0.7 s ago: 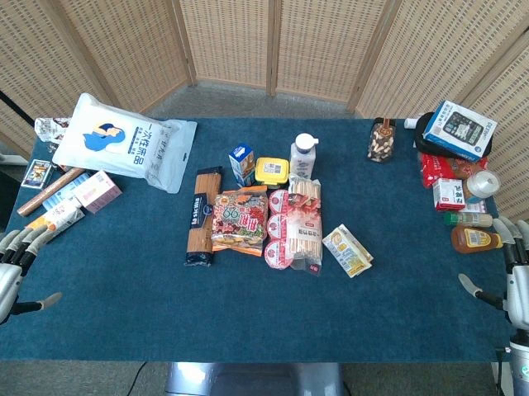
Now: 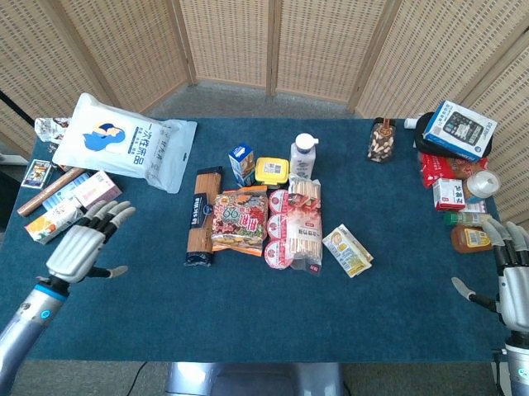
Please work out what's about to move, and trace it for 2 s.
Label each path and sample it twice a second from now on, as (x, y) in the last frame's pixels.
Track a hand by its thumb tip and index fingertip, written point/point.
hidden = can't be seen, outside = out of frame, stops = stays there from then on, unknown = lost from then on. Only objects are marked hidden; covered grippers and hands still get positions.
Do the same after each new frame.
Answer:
orange snack bag: (240, 220) (240, 220) (241, 220) (248, 220) (258, 219)
blue and white carton: (242, 165) (242, 165) (242, 164) (237, 159) (226, 152)
left robot hand: (127, 268)/(135, 209) (185, 254)/(207, 201) (211, 246)/(239, 196) (230, 243)/(255, 197) (239, 243)/(263, 198)

